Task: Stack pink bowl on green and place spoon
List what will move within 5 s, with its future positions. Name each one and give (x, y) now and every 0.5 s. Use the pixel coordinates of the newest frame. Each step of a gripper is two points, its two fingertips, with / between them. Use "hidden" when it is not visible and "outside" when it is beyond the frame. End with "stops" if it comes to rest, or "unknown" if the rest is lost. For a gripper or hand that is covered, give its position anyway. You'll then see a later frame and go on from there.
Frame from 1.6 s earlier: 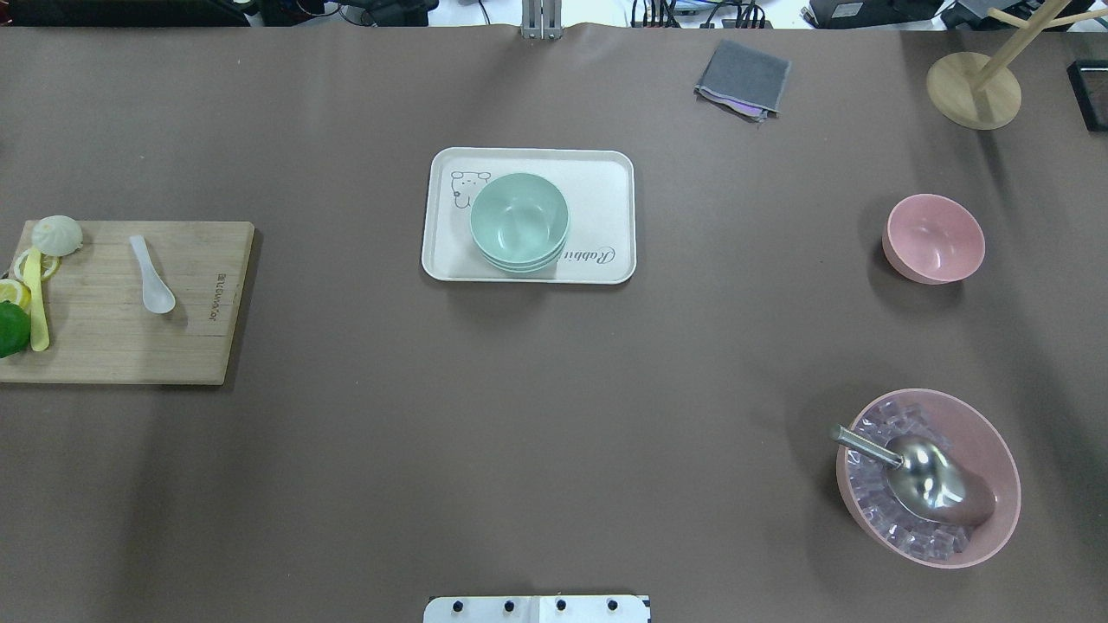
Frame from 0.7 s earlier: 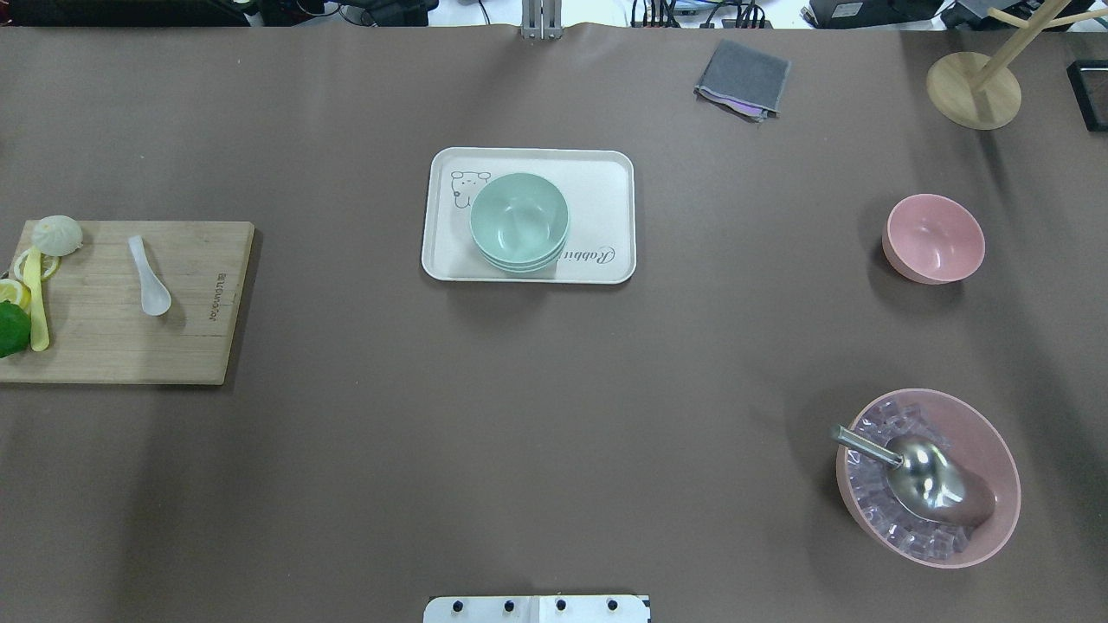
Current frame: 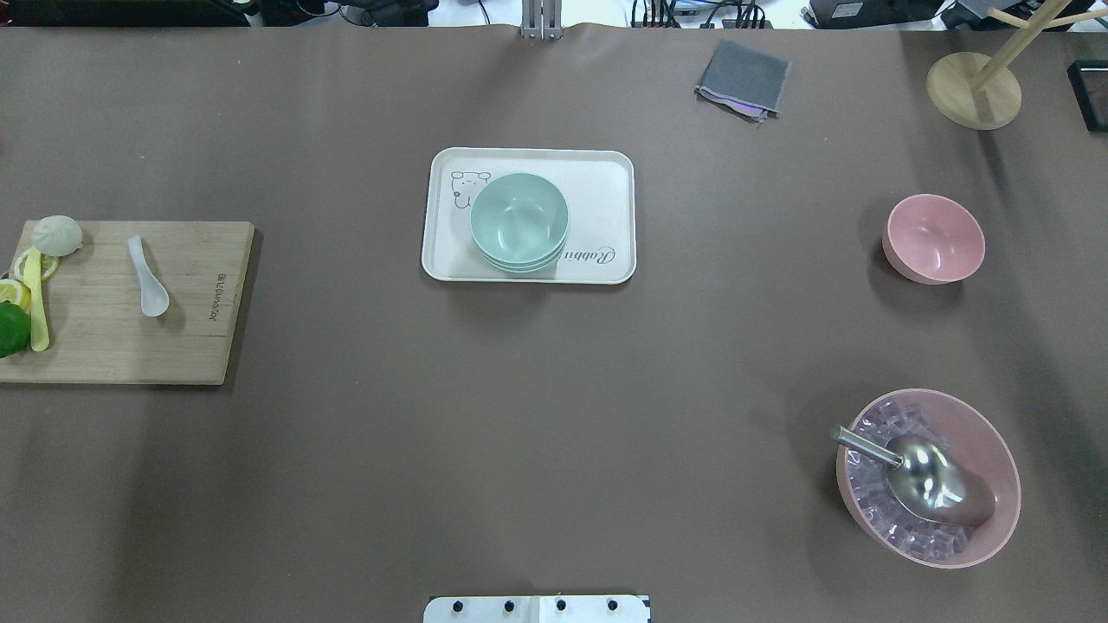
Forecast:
small pink bowl: (935, 239) (935, 239) (935, 239) (935, 239) (934, 239) (909, 224) (801, 200) (624, 179) (543, 181) (530, 199) (518, 216)
left gripper: outside outside outside outside outside outside outside (149, 261)/(94, 279) (153, 263)/(99, 279) (160, 265)/(109, 281) (173, 265)/(125, 280)
right gripper: outside outside (1002, 220)/(1065, 213) (974, 234)/(1032, 229) (957, 242)/(984, 238) (939, 228)/(948, 224) (837, 212)/(845, 212) (664, 204)/(673, 209) (582, 206)/(594, 214) (566, 214)/(583, 225) (557, 219)/(581, 234)

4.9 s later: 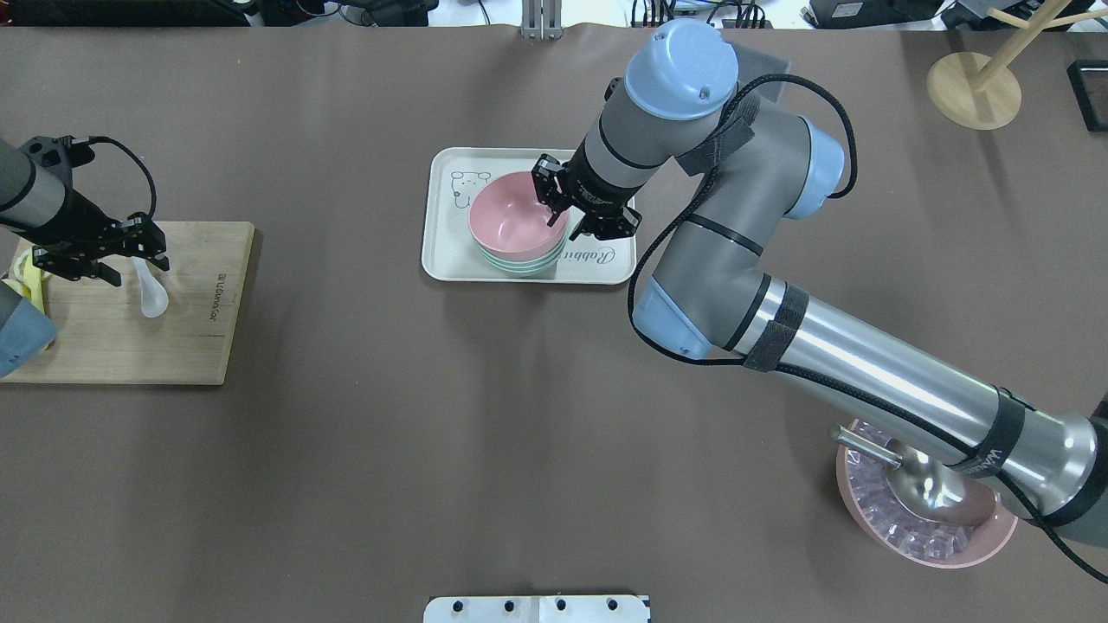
white soup spoon: (149, 284) (212, 270) (276, 255) (340, 241) (416, 226) (492, 211) (509, 208) stops
left gripper: (166, 267)/(118, 282) (225, 254)/(187, 266) (283, 241)/(256, 250) (342, 229)/(326, 234) (414, 210)/(388, 224) (488, 191)/(450, 213) (361, 210)/(295, 237) (129, 271)/(58, 276) outside outside outside
right gripper: (551, 222)/(573, 235) (609, 197)/(646, 220) (667, 173)/(719, 206) (726, 149)/(791, 191) (778, 154)/(844, 190) (830, 160)/(896, 190) (892, 166)/(958, 190) (1005, 207)/(1074, 211) (1054, 206)/(1097, 208) (1092, 198)/(1105, 200) (1104, 192)/(1106, 194)

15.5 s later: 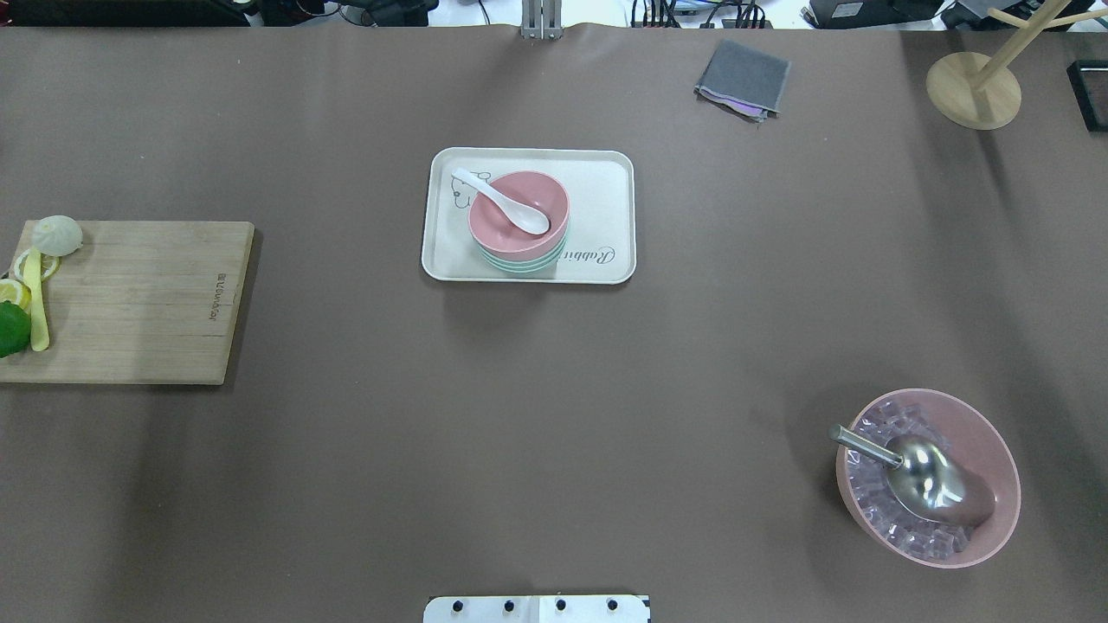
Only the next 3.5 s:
right gripper: outside outside outside outside (1098, 215)/(1106, 215) (1091, 216)/(1106, 216) (1070, 217)/(1102, 216) (1004, 225)/(1080, 222)

